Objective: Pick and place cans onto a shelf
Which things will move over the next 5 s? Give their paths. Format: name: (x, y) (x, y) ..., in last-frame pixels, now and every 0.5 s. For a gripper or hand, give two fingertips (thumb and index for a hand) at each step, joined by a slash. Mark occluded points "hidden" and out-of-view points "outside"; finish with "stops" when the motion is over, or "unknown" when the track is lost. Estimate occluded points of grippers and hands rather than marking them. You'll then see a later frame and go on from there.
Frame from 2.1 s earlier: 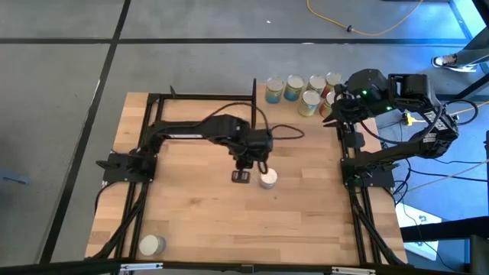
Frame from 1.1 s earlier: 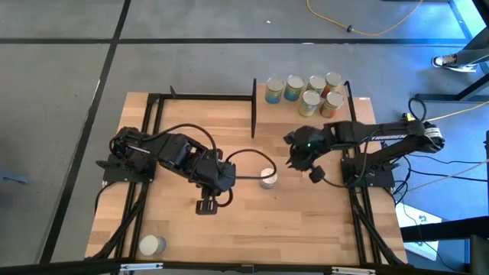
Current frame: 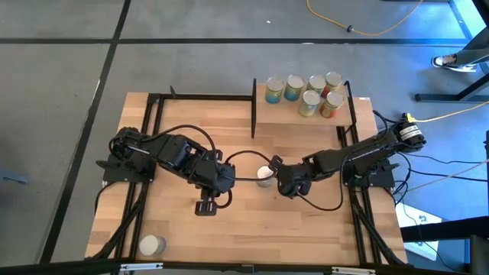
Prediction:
white-lidded can with pale label: (265, 177) (264, 177) (264, 176) (262, 176) (263, 169) (264, 162) (279, 138) hidden (287, 108) stops
robot's left gripper: (222, 190)/(222, 192) (222, 190)/(222, 192) (225, 183)/(225, 186) (227, 176)/(227, 179) (227, 176)/(227, 179) (227, 176)/(227, 179) (227, 175)/(228, 178) (232, 155)/(232, 157) (233, 146)/(233, 149) stops
robot's right gripper: (277, 179)/(275, 177) (276, 178)/(273, 177) (275, 179)/(273, 177) (272, 178)/(270, 176) (270, 175)/(270, 175) (271, 168)/(271, 168) (278, 144)/(278, 144) (288, 124)/(288, 124) (288, 109)/(288, 109) stops

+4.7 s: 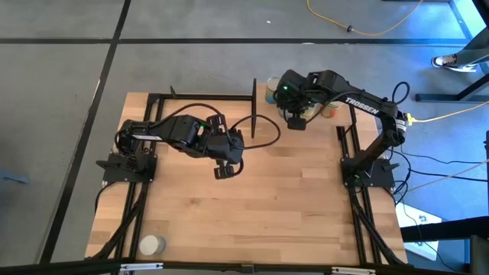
robot's left gripper: (233, 145)/(233, 148) (233, 145)/(233, 148) (233, 145)/(233, 148) (228, 155)/(229, 158) (183, 188)/(184, 190) (162, 214)/(164, 216) (155, 235)/(157, 235) (153, 251)/(156, 251) (157, 249)/(159, 250) stops
robot's right gripper: (289, 109)/(289, 109) (289, 110)/(289, 108) (288, 105)/(289, 101) (294, 105)/(294, 105) (292, 126)/(292, 126) (290, 135)/(290, 135) (293, 156)/(293, 156) stops

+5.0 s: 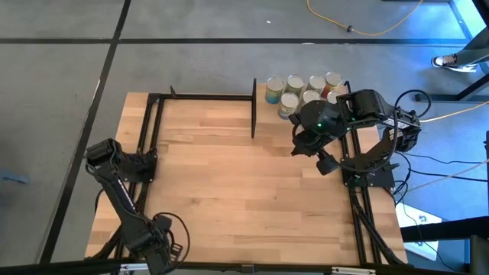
robot's left gripper: (157, 246)/(158, 246) (157, 243)/(157, 243) (187, 220)/(187, 220) (216, 192)/(216, 192) (228, 188)/(228, 188) (238, 190)/(238, 191) (227, 177)/(227, 178) (208, 158)/(208, 160) (194, 148)/(194, 150) stops
robot's right gripper: (293, 155)/(293, 155) (293, 155)/(293, 155) (293, 155)/(293, 155) (294, 155)/(294, 155) (294, 155)/(294, 155) (294, 155)/(294, 155) (291, 161)/(290, 160) (264, 167)/(264, 166) (252, 179)/(249, 175) (244, 191)/(241, 188) (245, 194)/(242, 191)

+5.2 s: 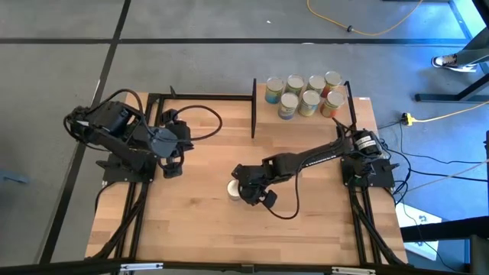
white-lidded can with blue band: (235, 189) (235, 185) (235, 179) hidden hidden hidden (265, 108) stops
robot's right gripper: (245, 195)/(242, 192) (242, 191)/(241, 190) (242, 182)/(242, 182) (253, 161)/(253, 161) (266, 132)/(266, 132) (266, 113)/(266, 113) (266, 108)/(266, 108) (266, 111)/(266, 111) stops

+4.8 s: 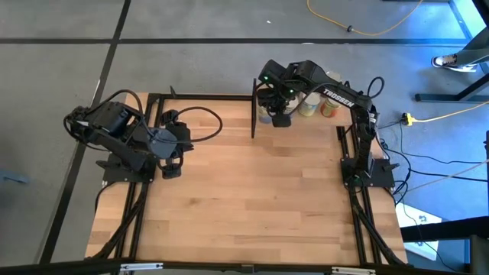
robot's left gripper: (193, 148)/(193, 149) (193, 148)/(193, 149) (193, 148)/(193, 149) (193, 148)/(193, 149) (193, 148)/(193, 149) (193, 148)/(193, 149) (193, 151)/(193, 152) (199, 121)/(199, 123) (249, 70)/(250, 71) (272, 73)/(272, 75) (270, 81)/(269, 82)
robot's right gripper: (268, 111)/(268, 110) (269, 113)/(269, 112) (269, 114)/(269, 112) (269, 113)/(269, 113) (269, 114)/(269, 111) (271, 114)/(270, 111) (270, 112)/(270, 109) (275, 104)/(274, 101) (295, 99)/(295, 95) (303, 101)/(303, 97) (300, 86)/(301, 82)

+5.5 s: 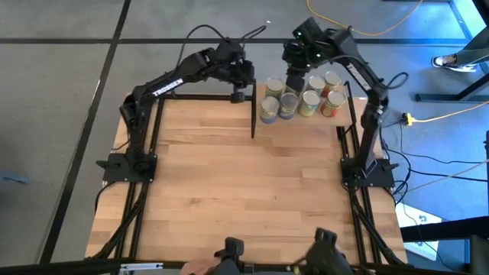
hand on the left: (212, 271)/(219, 260) (208, 272)/(215, 262) (205, 273)/(211, 264) (202, 273)/(208, 266) stops
robot's left gripper: (254, 82)/(254, 84) (246, 81)/(246, 82) stops
robot's right gripper: (287, 75)/(288, 72) (288, 81)/(289, 79) (285, 86)/(286, 83) (285, 85)/(285, 85) (286, 90)/(286, 90) (285, 87)/(285, 87) (281, 88)/(281, 88) (283, 84)/(283, 83) (282, 91)/(282, 90) (280, 92)/(280, 92) (288, 84)/(288, 84)

